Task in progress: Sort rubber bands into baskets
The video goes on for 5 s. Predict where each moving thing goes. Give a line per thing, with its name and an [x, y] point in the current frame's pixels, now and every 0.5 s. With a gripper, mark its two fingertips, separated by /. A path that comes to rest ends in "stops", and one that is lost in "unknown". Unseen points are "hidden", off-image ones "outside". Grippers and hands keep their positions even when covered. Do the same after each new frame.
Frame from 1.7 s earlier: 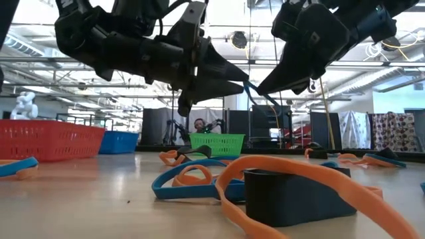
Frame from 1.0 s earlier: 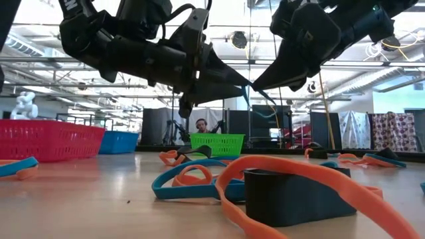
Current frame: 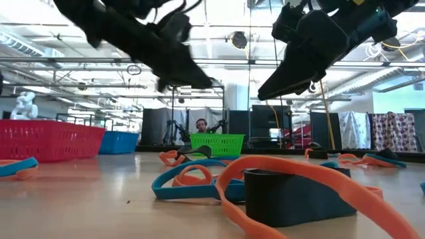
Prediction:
blue rubber band: [214, 85] [152, 112] [114, 127] hidden hidden hidden hidden hidden hidden hidden hidden
orange rubber band: [313, 153] [313, 153] [313, 153] [313, 153] [313, 153] [313, 153] [313, 153] [313, 153] [321, 153] stops
robot's left gripper: [211, 83]/[211, 83] [132, 106]/[132, 106] [115, 127]/[115, 127] [112, 124]/[116, 128] [112, 114]/[116, 120] [129, 106]/[134, 108] [150, 93]/[154, 90] [148, 94]/[152, 91] [144, 96]/[147, 93] [144, 94]/[147, 91] [145, 92]/[149, 90]
robot's right gripper: [260, 94]/[259, 98] [257, 121]/[257, 123] [259, 126]/[257, 125] [268, 117]/[267, 117] [303, 116]/[304, 115] [318, 125]/[320, 125] [321, 147]/[323, 146] [332, 162]/[333, 161] [323, 134]/[323, 134] [321, 145]/[322, 144] [321, 151]/[325, 149]

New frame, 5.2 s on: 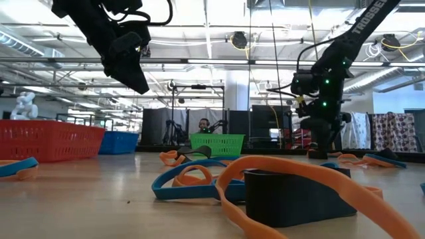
blue rubber band: [335, 155] [335, 155] [335, 155] [335, 155] [335, 155] [336, 155] [337, 155] [343, 155] [348, 149] [354, 138] [325, 113]
orange rubber band: [323, 153] [325, 152] [325, 152] [322, 148] [323, 149] [326, 151] [328, 153] [329, 153] [332, 154] [336, 155] [338, 155]
robot's left gripper: [145, 92]/[149, 90] [145, 93]/[149, 90] [144, 94]/[148, 91] [135, 104]/[139, 103] [140, 102]/[144, 99] [143, 98]/[146, 95] [145, 97]/[148, 94] [144, 115]/[146, 114] [146, 115]/[149, 114] [147, 115]/[150, 114] [180, 78]/[177, 69]
robot's right gripper: [321, 151]/[324, 149] [323, 162]/[326, 159] [316, 158]/[321, 156] [317, 149]/[317, 149] [306, 124]/[306, 124] [322, 134]/[326, 133] [324, 144]/[334, 142] [348, 158]/[357, 155] [356, 163]/[359, 162] [353, 142]/[353, 142] [322, 105]/[322, 105]

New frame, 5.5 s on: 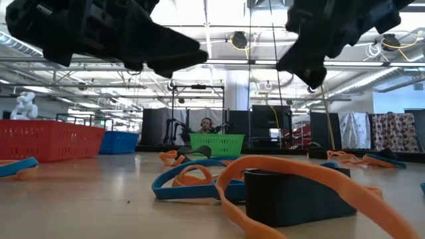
blue rubber band: [274, 78] [257, 86] [247, 89] [242, 90] [213, 88] [148, 100] [110, 123] hidden hidden hidden hidden
robot's left gripper: [208, 53]/[198, 44] [238, 50]/[228, 47] [245, 81]/[239, 82] [241, 87]/[239, 87] [225, 91]/[225, 91] [142, 104]/[142, 104] [113, 123]/[113, 124] [110, 123]/[113, 127] [132, 104]/[135, 105] [186, 60]/[184, 52] [230, 128]/[229, 126]
robot's right gripper: [276, 67]/[276, 67] [265, 74]/[265, 74] [253, 71]/[253, 71] [255, 75]/[255, 75] [250, 83]/[247, 89] [256, 92]/[252, 99] [258, 96]/[253, 101] [261, 101]/[256, 106] [261, 101]/[256, 105] [261, 101]/[256, 105] [282, 124]/[272, 126]

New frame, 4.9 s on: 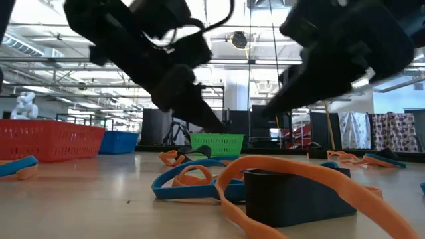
blue rubber band: [196, 179] [196, 179] [196, 179] [196, 179] [196, 179] [192, 143] [172, 105] [109, 106] [104, 126] hidden hidden
robot's left gripper: [224, 127]/[225, 129] [211, 85]/[187, 64] [232, 144]/[225, 137] [228, 170]/[221, 169] [228, 168]/[223, 167] [233, 155]/[232, 155] [177, 93]/[177, 93] [111, 112]/[111, 112] [108, 125]/[108, 125] [108, 124]/[110, 128] [114, 109]/[117, 110]
robot's right gripper: [270, 114]/[264, 117] [292, 132]/[281, 135] [282, 118]/[273, 123] [284, 121]/[275, 125] [285, 121]/[275, 125] [285, 121]/[275, 126] [285, 122]/[276, 127] [281, 117]/[272, 123] [284, 121]/[274, 125] [285, 123]/[275, 127] [328, 100]/[317, 111]

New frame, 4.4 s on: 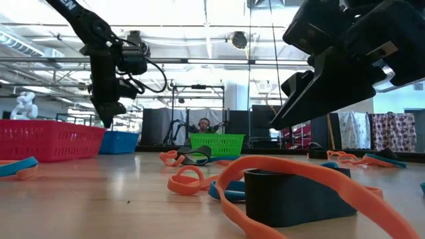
blue rubber band: [424, 188] [424, 188] [424, 188] [424, 188] [424, 185] [300, 90] [260, 94] [234, 97] [230, 96] [221, 95] [187, 98]
robot's left gripper: [108, 124]/[109, 127] [106, 116]/[108, 118] [149, 46]/[145, 37] [133, 12]/outside [137, 33]/[121, 18] [157, 46]/[149, 28] [200, 86]/[200, 72] [209, 82]/[211, 68] [210, 90]/[213, 78] [211, 85]/[212, 84] [203, 81]/[203, 81]
robot's right gripper: [285, 123]/[275, 126] [317, 113]/[305, 122] outside/[385, 61] outside/[404, 163] outside [284, 87]/[284, 87] [231, 92]/[231, 92] [228, 94]/[228, 94] [223, 91]/[223, 91] [222, 91]/[223, 91] [229, 103]/[229, 97]

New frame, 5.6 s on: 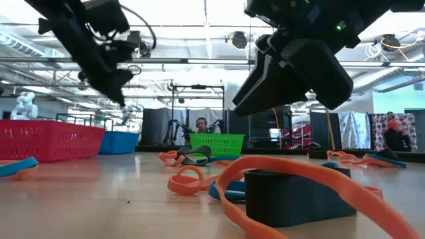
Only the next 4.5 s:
robot's left gripper: [125, 105]/[125, 105] [108, 112]/[110, 113] [121, 109]/[124, 109] [173, 38]/[171, 28] [193, 72]/[189, 68] [238, 141]/[240, 143] [234, 154]/[235, 155] [240, 159]/[242, 161] [241, 144]/[241, 144] [235, 151]/[237, 153]
robot's right gripper: [237, 112]/[235, 103] [239, 114]/[237, 105] [281, 109]/[276, 98] [350, 108]/[350, 108] [383, 138]/[379, 138] [339, 135]/[335, 135] [345, 134]/[339, 134] [341, 133]/[335, 132] stops

